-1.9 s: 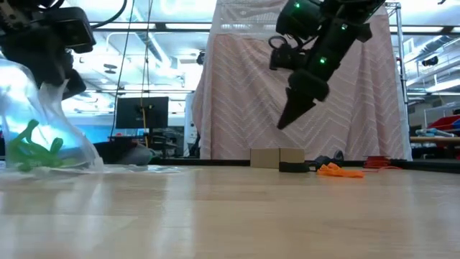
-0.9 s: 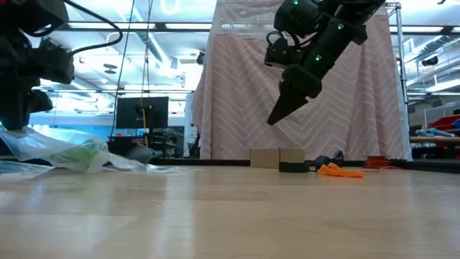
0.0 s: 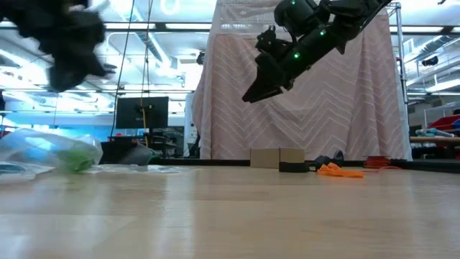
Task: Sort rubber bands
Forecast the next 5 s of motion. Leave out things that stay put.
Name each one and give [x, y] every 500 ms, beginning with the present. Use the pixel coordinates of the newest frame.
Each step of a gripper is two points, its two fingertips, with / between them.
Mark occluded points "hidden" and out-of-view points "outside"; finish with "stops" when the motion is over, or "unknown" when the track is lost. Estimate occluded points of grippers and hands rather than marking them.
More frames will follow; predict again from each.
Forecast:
clear plastic bag with white label: [126, 169] [126, 169] [126, 169] [126, 169] [136, 169] [146, 169] [151, 169] [155, 169] [159, 169] stops
translucent slider zip bag: [161, 169] [161, 169] [161, 169] [161, 169] [170, 169] [179, 168] [184, 168] [189, 168] [193, 168] stops
robot's left gripper: [106, 79]/[107, 73] [119, 112]/[122, 110] [114, 143]/[117, 142] [107, 157]/[111, 156] [109, 173]/[113, 171] [135, 173]/[138, 171] [174, 141]/[174, 141] [175, 139]/[175, 139] [166, 149]/[167, 149] [161, 153]/[161, 153] [161, 151]/[161, 151]
robot's right gripper: [243, 99]/[249, 100] [242, 98]/[247, 100] [246, 108]/[250, 109] [246, 109]/[250, 110] [244, 105]/[247, 107] [242, 102]/[245, 105] [241, 100]/[243, 101] [232, 126]/[233, 118] [220, 156]/[217, 145] [215, 154]/[213, 146] [221, 174]/[218, 165]

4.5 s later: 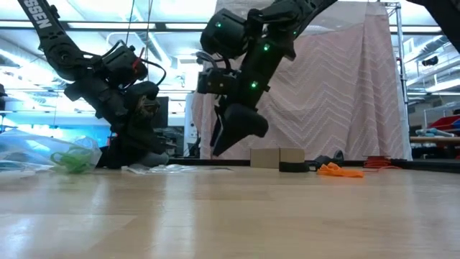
clear plastic bag with white label: [159, 169] [159, 169] [159, 169] [159, 169] [159, 169] [159, 169] [158, 169] [155, 168] [167, 150] [162, 145] [166, 141]
translucent slider zip bag: [193, 168] [194, 168] [195, 167] [195, 167] [194, 168] [194, 168] [199, 167] [213, 164] [211, 147] [219, 127] [224, 110]
robot's left gripper: [161, 153]/[161, 153] [161, 151]/[161, 151] [160, 150]/[160, 150] [168, 147]/[168, 147] [170, 147]/[170, 147] [179, 146]/[184, 145] [180, 177]/[185, 177] [179, 170]/[179, 170] [177, 133]/[177, 133] [181, 119]/[181, 119] [184, 109]/[184, 108]
robot's right gripper: [215, 154]/[213, 146] [221, 174]/[218, 165] [223, 175]/[223, 175] [245, 157]/[245, 157] [255, 147]/[254, 147] [255, 154]/[252, 148] [257, 155]/[253, 148] [261, 151]/[258, 141] [206, 104]/[206, 93] [204, 100]/[207, 88] [221, 111]/[224, 100]

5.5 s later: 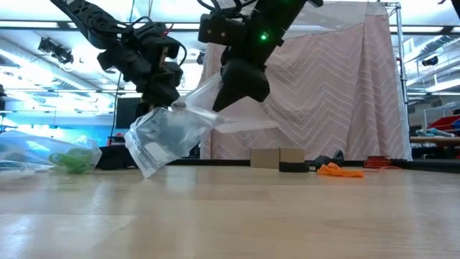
clear plastic bag with white label: [169, 140] [165, 135] [161, 140] [159, 141] [158, 142] [157, 143] [163, 143] [165, 149] [162, 158] stops
translucent slider zip bag: [224, 109] [215, 105] [206, 107] [203, 110] [200, 112] [198, 114] [201, 116] [204, 123] [208, 134] [214, 102] [214, 72]
robot's left gripper: [183, 108]/[184, 107] [176, 102]/[176, 102] [170, 111]/[170, 111] [168, 113]/[168, 113] [162, 118]/[162, 118] [162, 118]/[162, 118] [165, 117]/[165, 117] [170, 117]/[171, 109] [165, 128]/[168, 124] [177, 104]/[177, 98] [172, 51]/[170, 45]
robot's right gripper: [216, 109]/[216, 102] [206, 104]/[209, 94] [195, 96]/[198, 87] [195, 97]/[198, 88] [194, 94]/[197, 85] [194, 91]/[196, 87] [201, 91]/[201, 91] [211, 98]/[211, 98] [214, 109]/[214, 109] [228, 72]/[228, 72] [237, 36]/[237, 36]

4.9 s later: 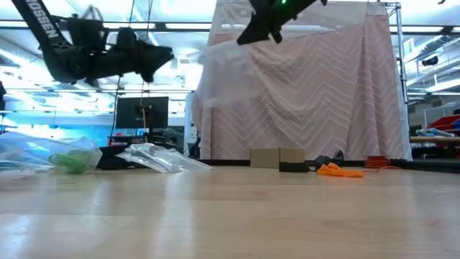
translucent slider zip bag: [216, 76] [206, 58] [205, 55] [204, 55] [204, 53] [204, 52] [203, 51] [204, 52] [204, 53] [206, 82] [211, 106]
robot's left gripper: [174, 55]/[172, 49] [175, 63]/[173, 55] [170, 42]/[163, 34] [173, 35]/[167, 29] [177, 29]/[172, 23] [178, 31]/[175, 26] [175, 25]/[174, 24] [177, 28]/[173, 23] [176, 27]/[176, 27] [185, 55]/[185, 55] [191, 74]/[191, 74]
robot's right gripper: [238, 42]/[238, 42] [230, 23]/[230, 23] [228, 20]/[228, 20] [227, 20]/[227, 20] [227, 19]/[227, 19] [226, 18]/[226, 18] [226, 18]/[226, 18] [226, 18]/[226, 18] [227, 18]/[227, 18] [237, 36]/[238, 38] [216, 61]/[221, 61]

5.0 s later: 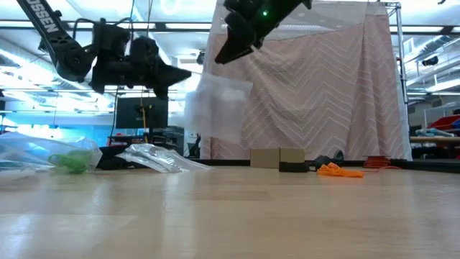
robot's right gripper: [216, 61]/[221, 61] [209, 74]/[213, 74] [208, 72]/[212, 73] [207, 71]/[210, 73] [211, 75]/[212, 76] [214, 78]/[214, 78] [223, 86]/[223, 86] [230, 93]/[230, 93] [220, 86]/[222, 86] [215, 80]/[218, 81] [217, 82]/[219, 83]

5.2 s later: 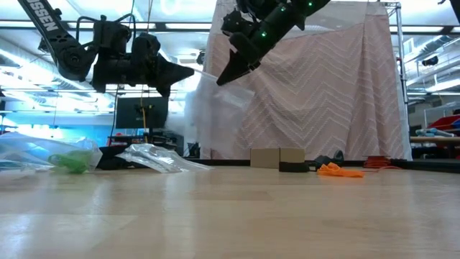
translucent slider zip bag: [210, 112] [208, 114] [205, 117] [202, 119] [199, 123] [202, 109] [215, 82] [222, 85] [223, 87] [219, 90] [216, 92]
robot's left gripper: [193, 71]/[193, 71] [193, 75]/[193, 75] [190, 77]/[190, 77] [189, 78]/[189, 78] [187, 83]/[187, 83] [187, 74]/[187, 74] [191, 42]/[191, 42] [197, 44]/[197, 44] [198, 46]/[198, 46] stops
robot's right gripper: [219, 84]/[219, 84] [229, 92]/[229, 92] [241, 101]/[241, 101] [245, 104]/[245, 104] [242, 103]/[243, 102] [245, 80]/[245, 80] [228, 13]/[228, 13] [218, 30]/[218, 30] [225, 39]/[225, 39] [221, 54]/[221, 54] [221, 49]/[221, 49]

